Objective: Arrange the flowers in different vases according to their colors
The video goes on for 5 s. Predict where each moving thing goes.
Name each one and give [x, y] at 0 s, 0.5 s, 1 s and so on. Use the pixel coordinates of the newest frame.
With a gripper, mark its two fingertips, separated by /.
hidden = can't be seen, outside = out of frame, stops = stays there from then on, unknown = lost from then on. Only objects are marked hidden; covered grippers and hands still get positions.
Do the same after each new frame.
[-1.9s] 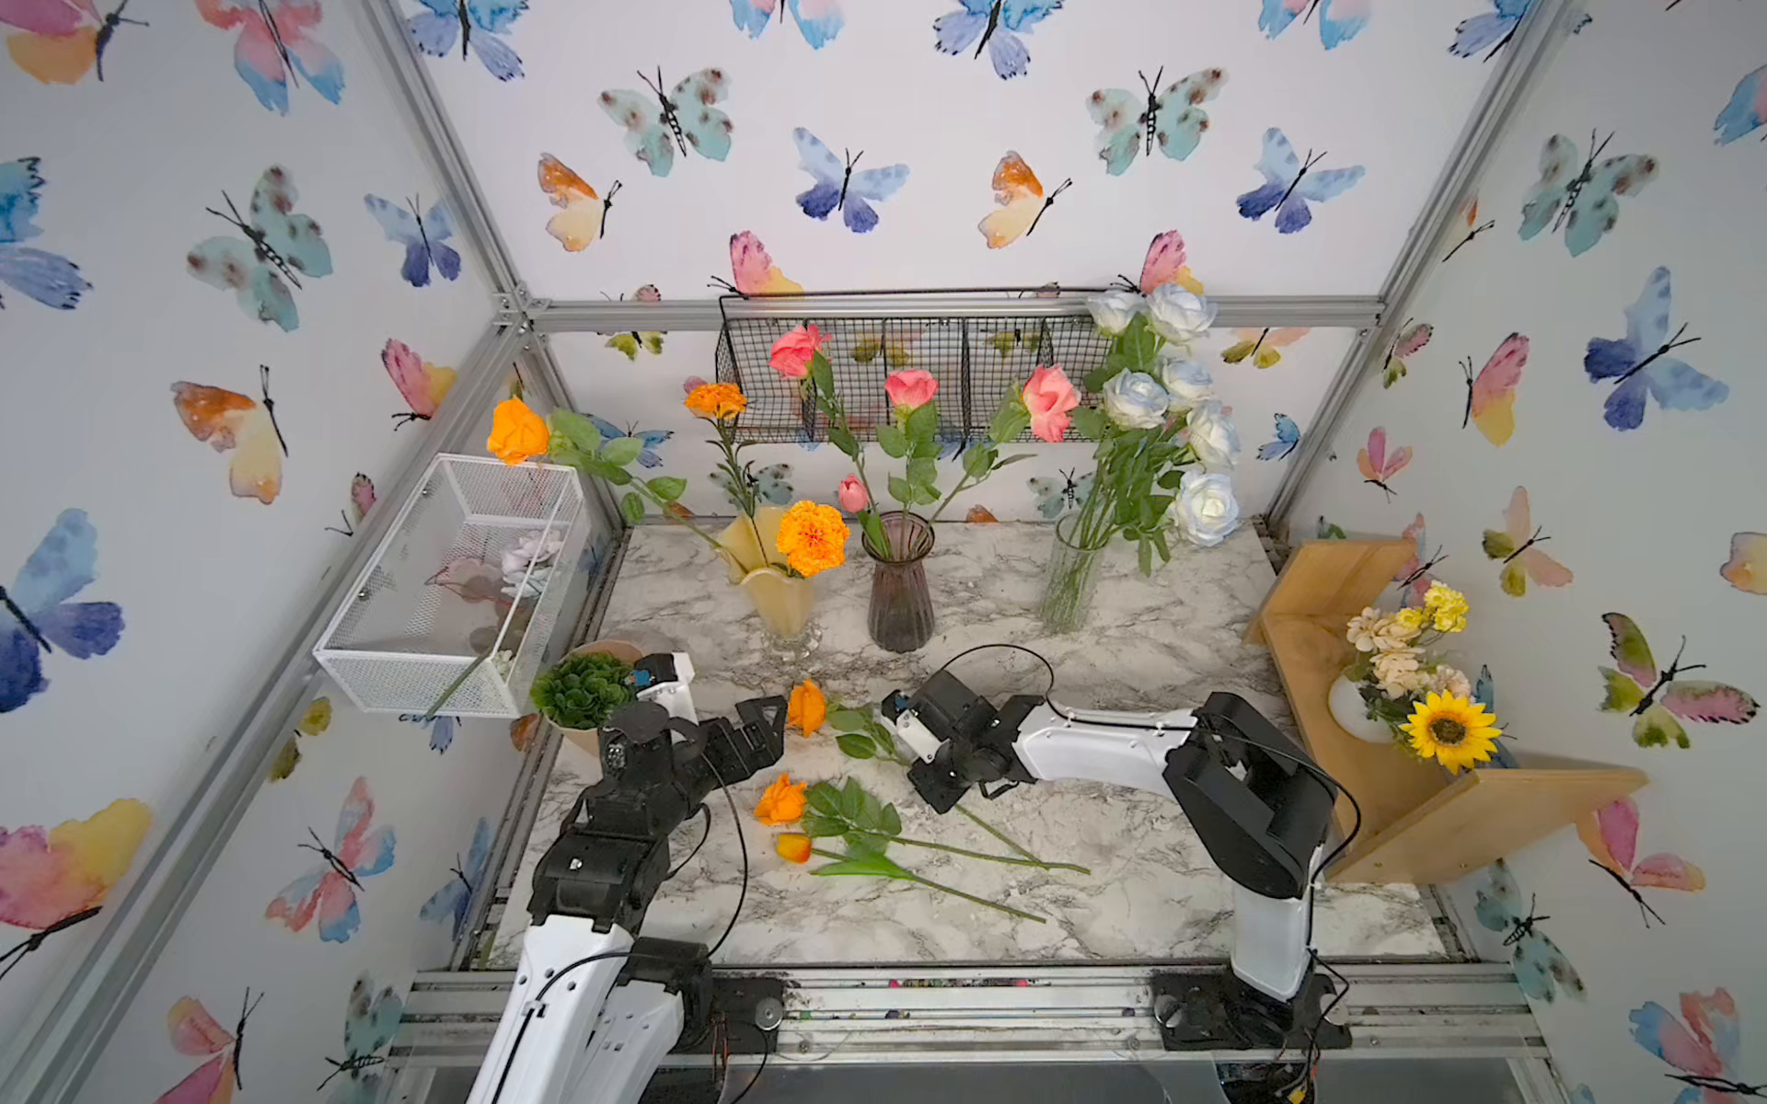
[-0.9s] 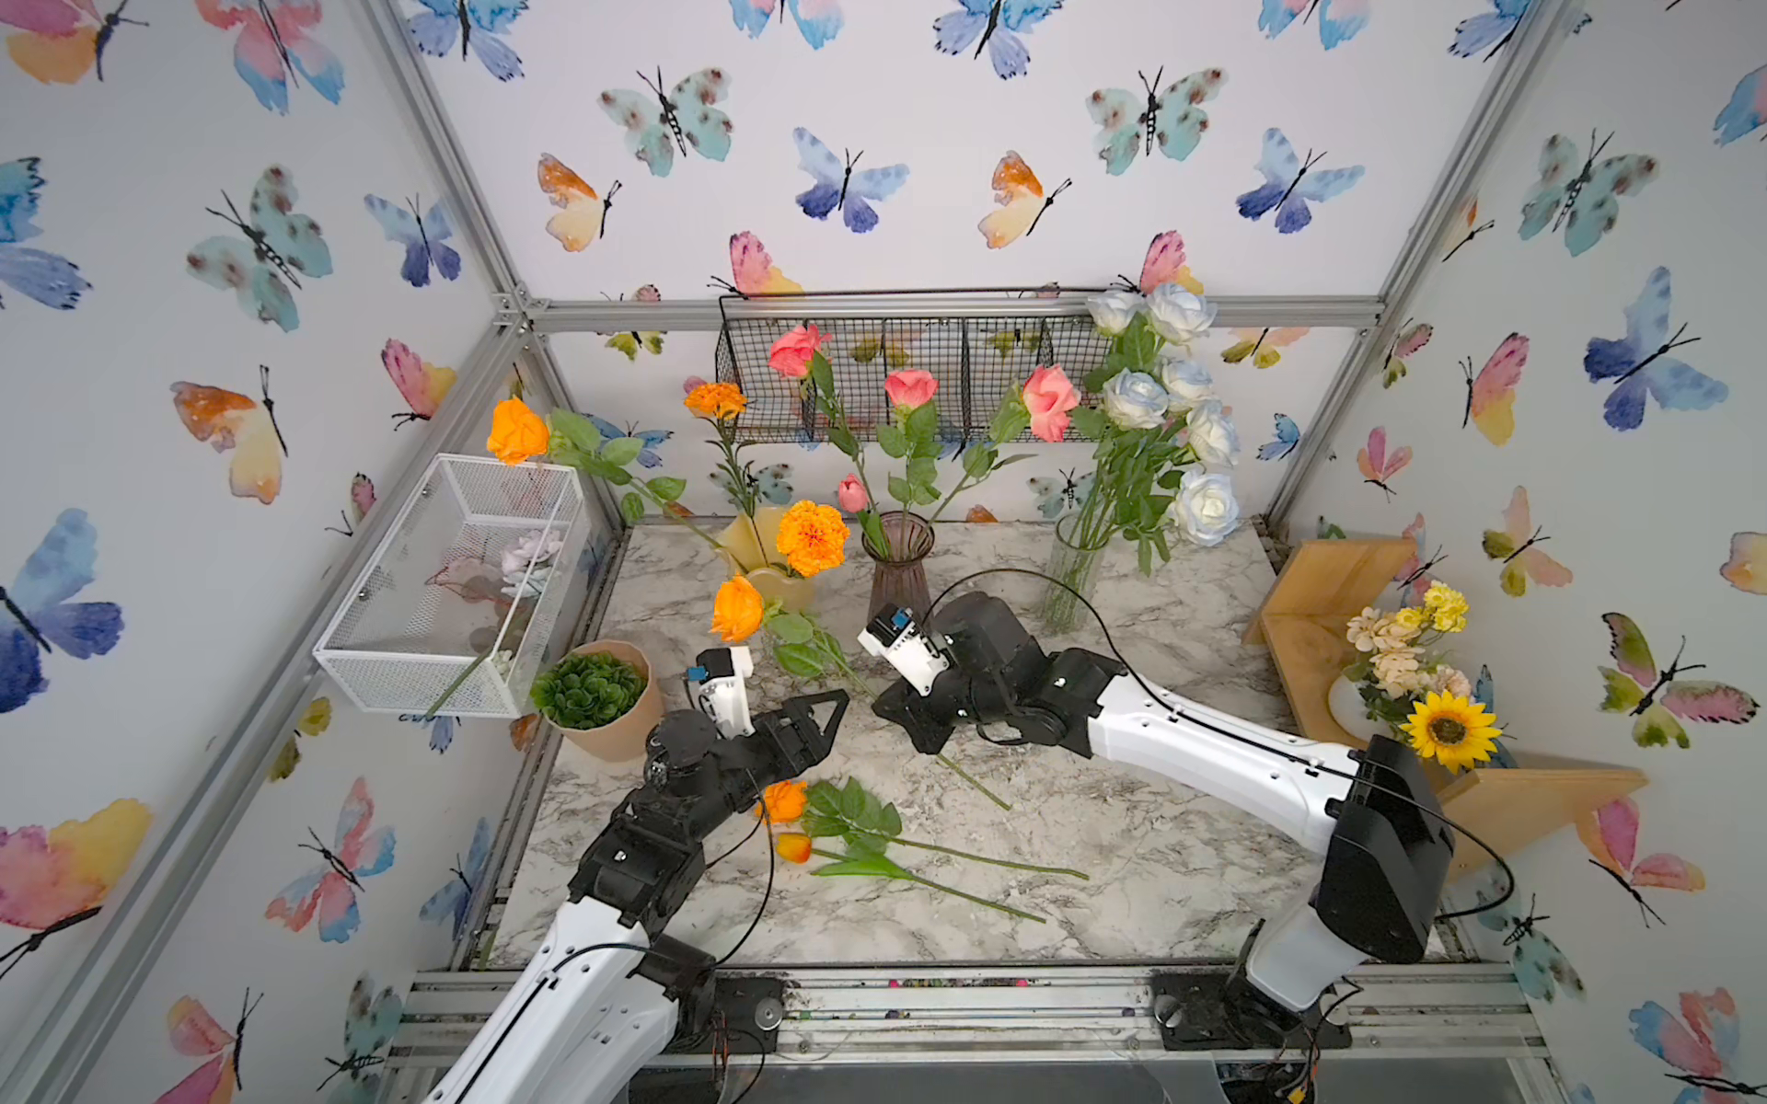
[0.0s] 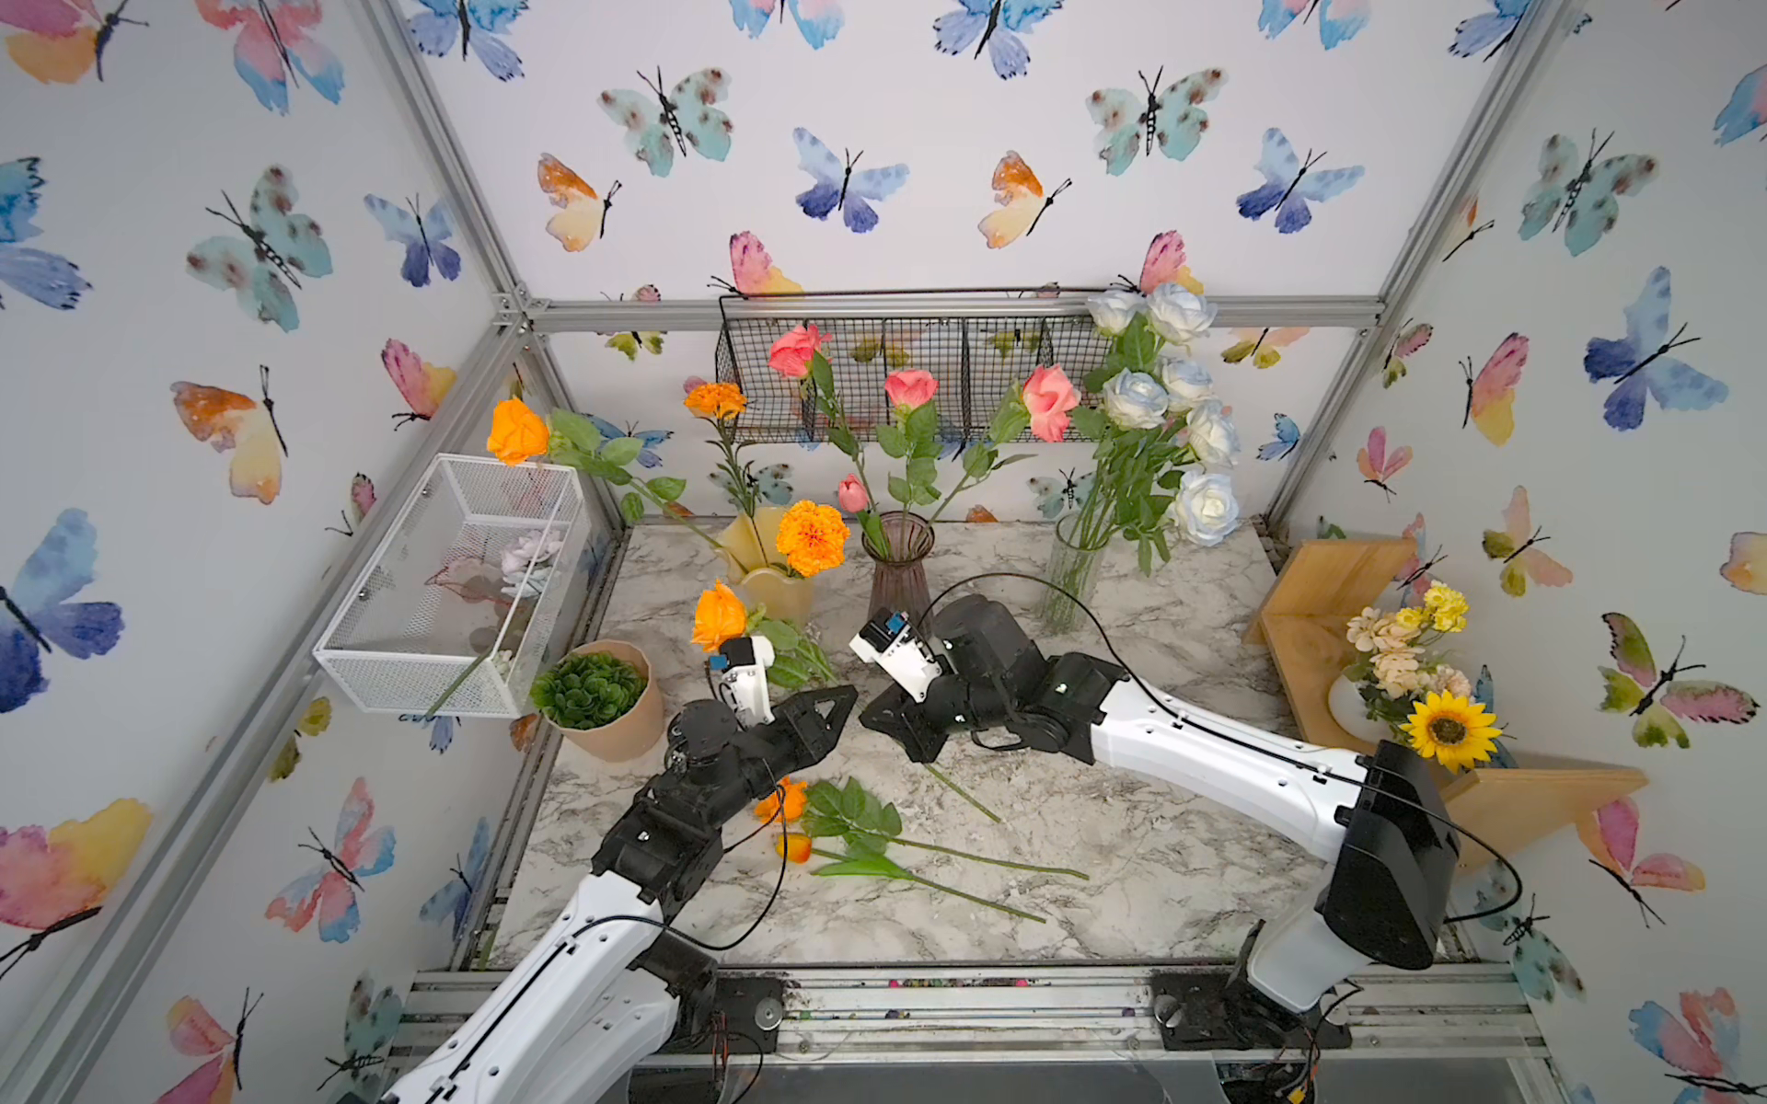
orange rose: [823, 687] [818, 682] [785, 651] [665, 535] [581, 416] [652, 392] [693, 444] [723, 483] stops
robot's left gripper: [846, 691]/[854, 687] [849, 682]/[852, 681] [832, 666]/[833, 666] [716, 541]/[719, 541] [604, 417]/[607, 417] [684, 414]/[686, 413] [722, 468]/[724, 467] [698, 477]/[763, 457] [685, 481]/[750, 459] [661, 559]/[732, 538] [661, 642]/[735, 622]
robot's right gripper: [861, 723]/[863, 720] [860, 721]/[861, 718] [852, 735]/[887, 685] [890, 695]/[943, 638] [895, 686]/[952, 629] [899, 680]/[958, 624] [900, 679]/[959, 623] [899, 678]/[958, 622] [905, 701]/[961, 646] [921, 802]/[956, 758] [914, 870]/[950, 804]

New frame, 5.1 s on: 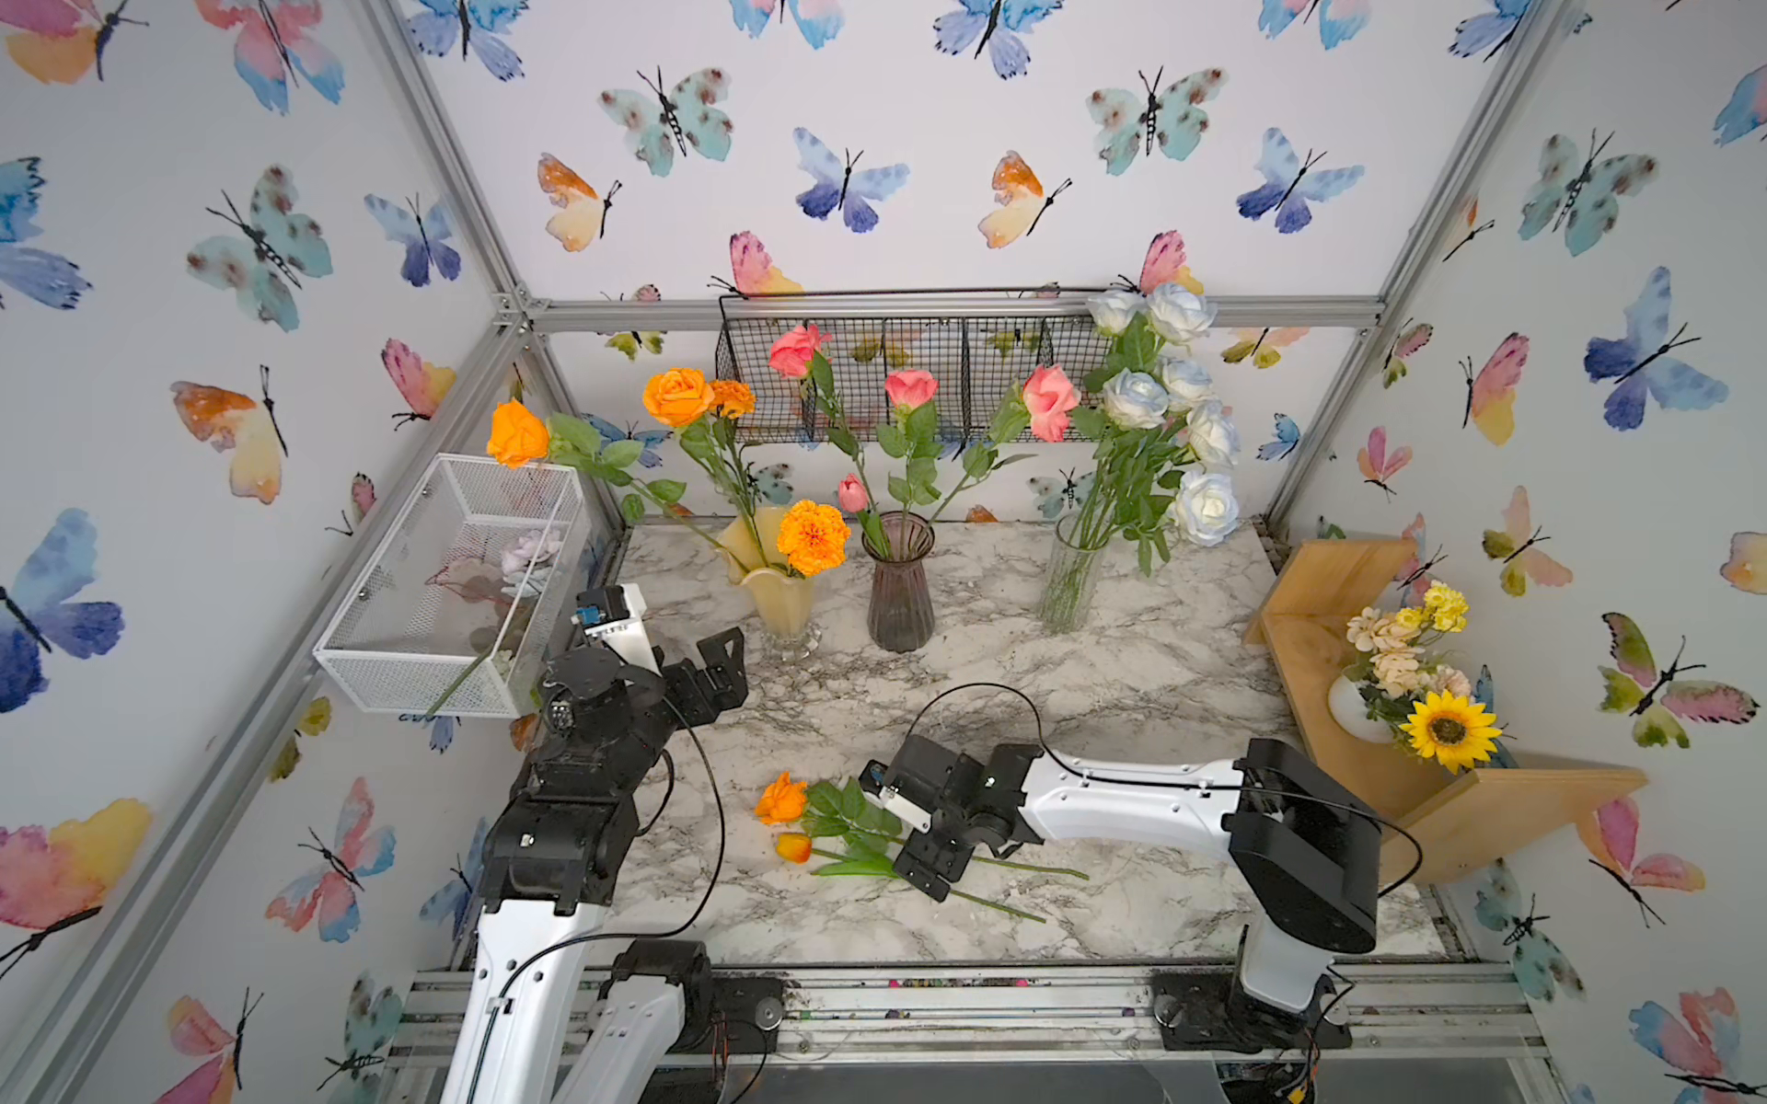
orange rose: [892, 831] [892, 831] [894, 770] [894, 770] [894, 770] [897, 763] [903, 746] [891, 734] [868, 724] [845, 708] [833, 688]
orange tulip: [892, 872] [889, 861] [894, 798] [894, 798] [894, 799] [893, 803] stops
robot's left gripper: [660, 652]/[735, 632] [656, 682]/[733, 662] [662, 685]/[739, 667] [668, 688]/[745, 672] [667, 692]/[743, 675] [665, 692]/[742, 675] [667, 693]/[743, 676] [724, 717]/[785, 700] [781, 739]/[818, 729] [833, 743]/[860, 738] [825, 715]/[847, 710]
robot's right gripper: [910, 878]/[944, 809] [890, 863]/[924, 797] [881, 805]/[921, 752] [900, 780]/[917, 757] [916, 786]/[930, 765] [916, 784]/[923, 774] [919, 769]/[920, 767] [918, 740]/[919, 738] [899, 747]/[901, 745] [872, 747]/[873, 746] [858, 724]/[859, 723]

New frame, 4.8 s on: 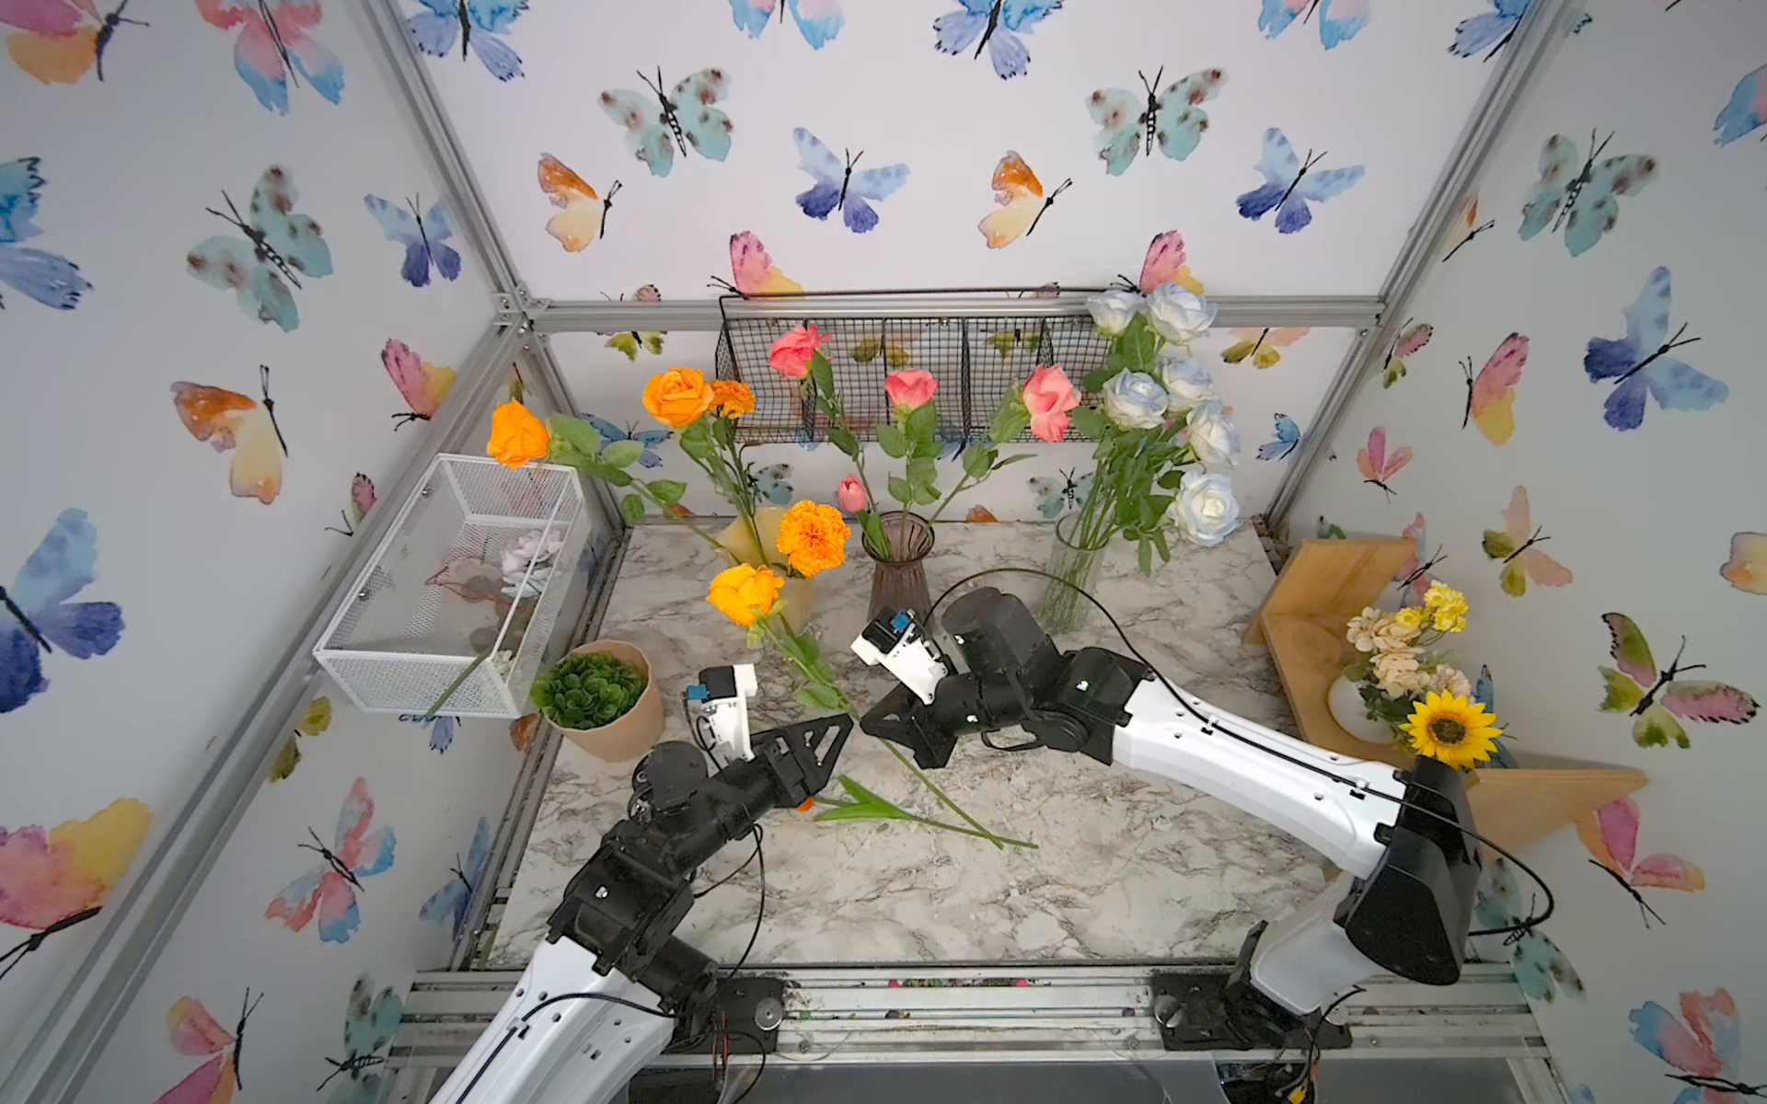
orange rose: [836, 690] [828, 684] [828, 684] [823, 671] [751, 546] [678, 422] [643, 369] [663, 421] [684, 474] [696, 505] [696, 505]
robot's left gripper: [826, 724]/[850, 718] [832, 706]/[850, 702] [841, 697]/[850, 695] [839, 686]/[841, 686] [731, 560]/[734, 560] [647, 383]/[649, 383] [689, 400]/[691, 399] [714, 460]/[716, 459] [682, 476]/[741, 457] [660, 472]/[729, 447] [633, 569]/[707, 543]
robot's right gripper: [863, 728]/[864, 727] [854, 723]/[855, 722] [853, 725]/[853, 723] [842, 740]/[866, 703] [894, 695]/[944, 636] [902, 678]/[959, 623] [910, 670]/[970, 618] [910, 672]/[971, 620] [912, 674]/[973, 622] [906, 710]/[957, 662] [906, 784]/[936, 749]

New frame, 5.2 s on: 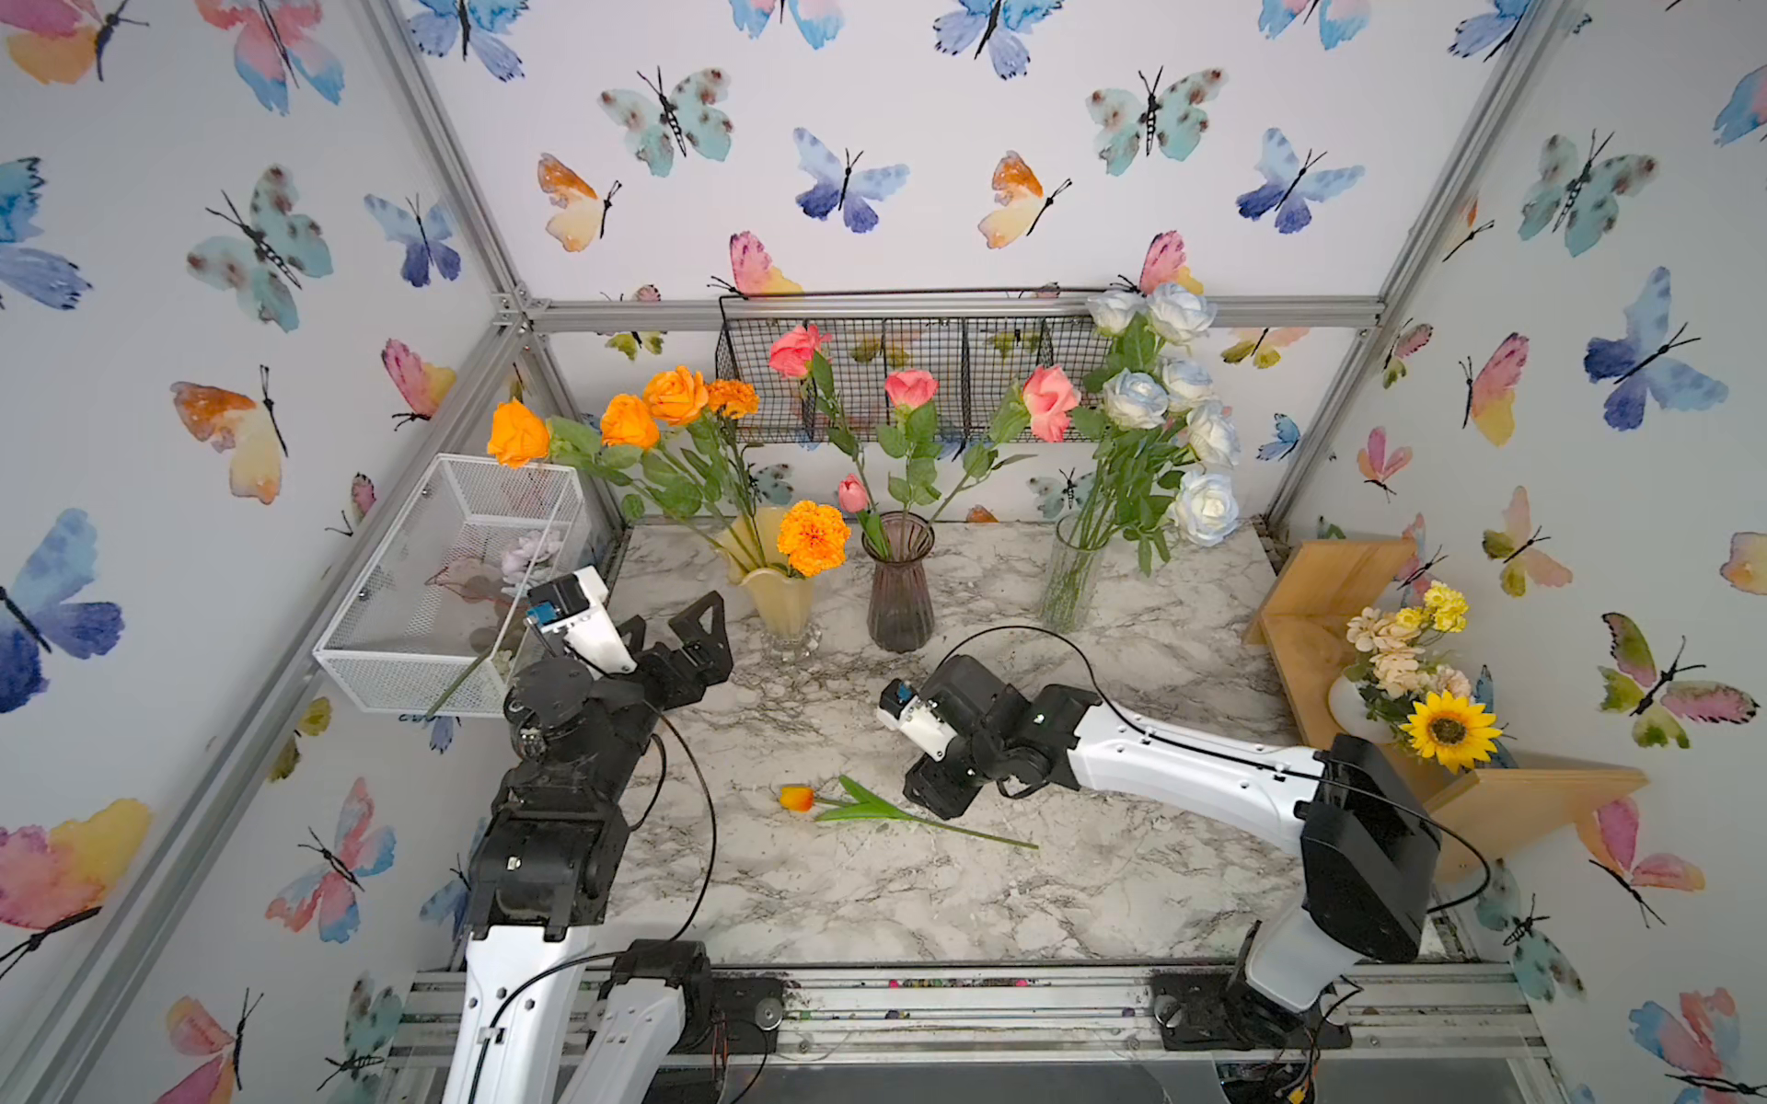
orange tulip: [889, 814] [889, 814] [887, 814] [870, 804] [854, 734] [870, 643] [853, 635] [853, 638] [853, 638] [853, 638] [841, 625]
robot's left gripper: [643, 620]/[715, 594] [690, 706]/[755, 685] [696, 709]/[761, 689] [712, 707]/[776, 692] [757, 706]/[812, 705] [783, 680]/[826, 689] [859, 675]/[885, 688] [838, 634]/[872, 643] [838, 622]/[867, 627] [845, 624]/[865, 628] [853, 624]/[858, 625]
robot's right gripper: [906, 799]/[929, 769] [905, 840]/[924, 806] [898, 822]/[906, 808] [883, 814]/[885, 811] [854, 751]/[857, 747] [880, 662]/[883, 659] [867, 662]/[868, 660] stops

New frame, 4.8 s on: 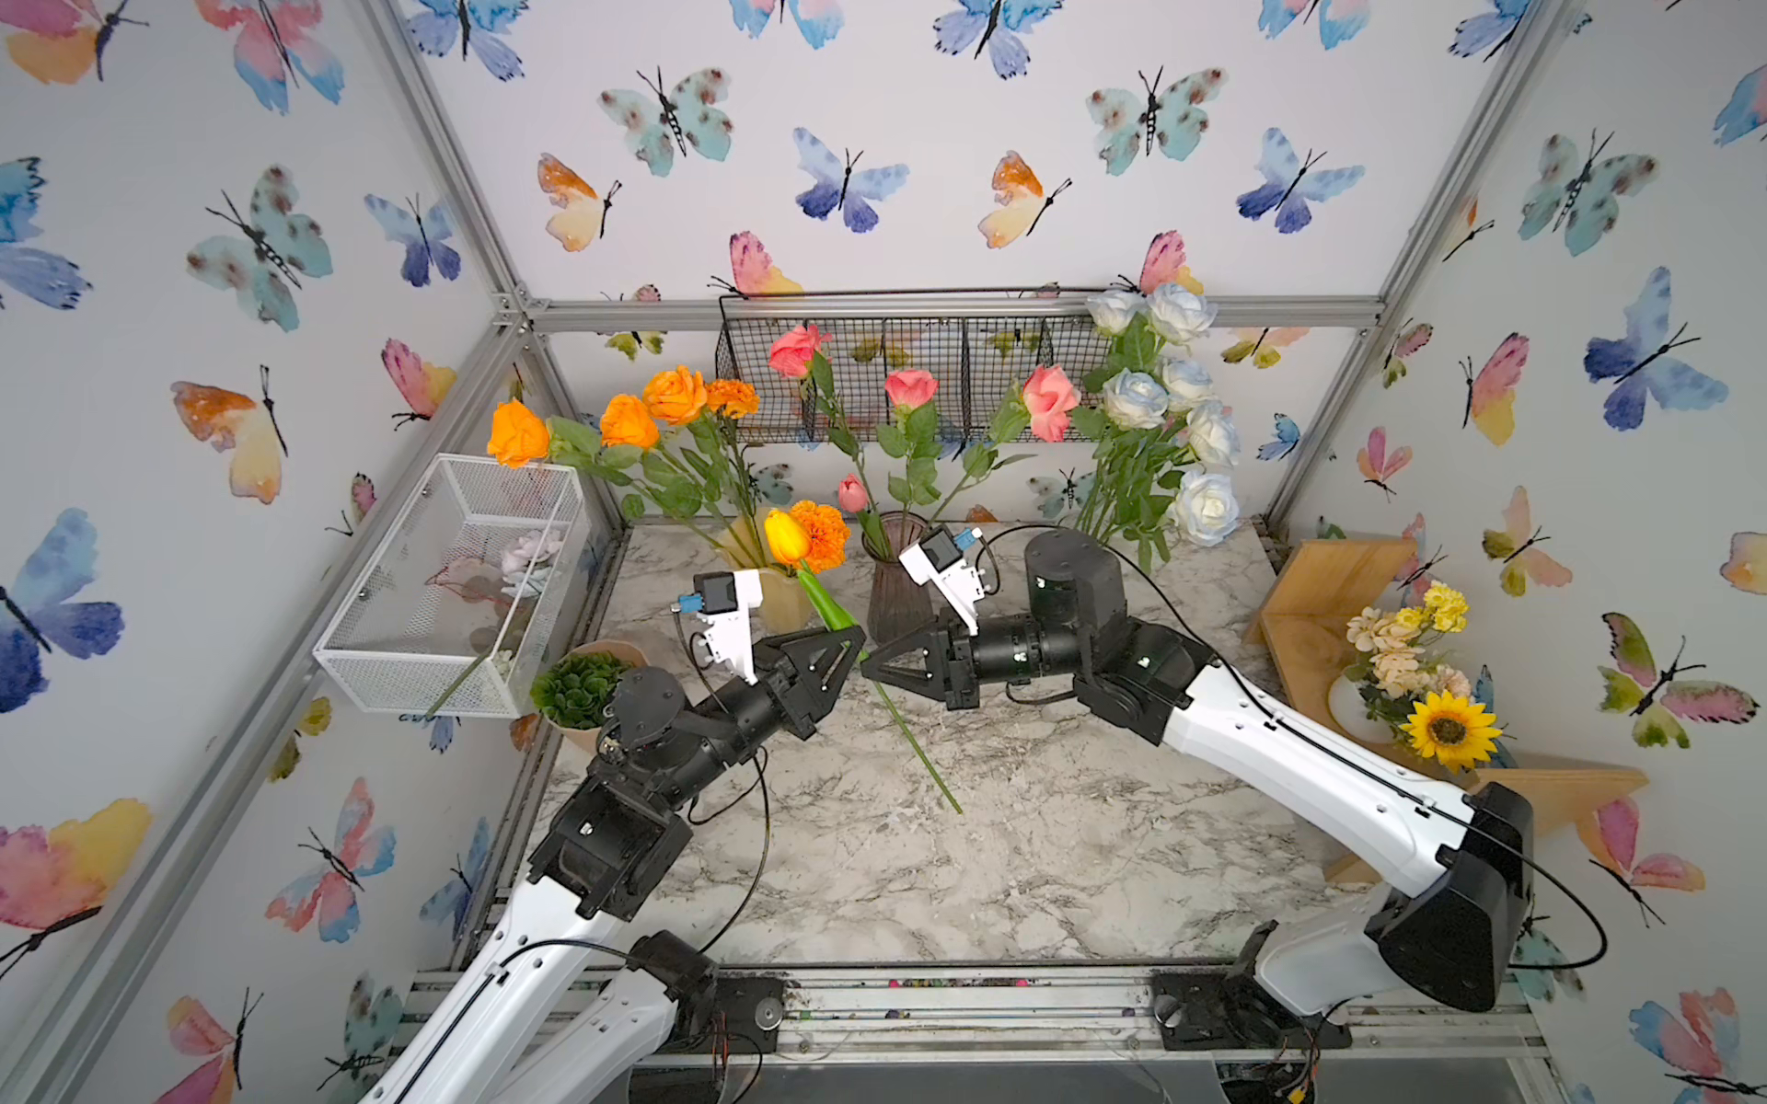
orange tulip: [853, 638] [818, 600] [696, 500] [671, 427] [683, 421] [712, 447] [738, 476] [752, 511] [755, 520] stops
robot's left gripper: [849, 624]/[861, 625] [834, 611]/[838, 611] [683, 473]/[687, 473] [622, 380]/[626, 379] [681, 415]/[684, 415] [720, 437]/[722, 437] [727, 454]/[753, 451] [705, 454]/[761, 446] [664, 479]/[739, 467] [679, 651]/[751, 638] [670, 683]/[739, 665]
robot's right gripper: [863, 671]/[864, 669] [865, 681]/[885, 639] [902, 657]/[937, 609] [911, 656]/[952, 608] [918, 653]/[964, 612] [922, 644]/[968, 605] [927, 635]/[974, 599] [933, 631]/[980, 595] [956, 616]/[1018, 589] [1094, 636]/[1170, 647] [1176, 664]/[1260, 688]

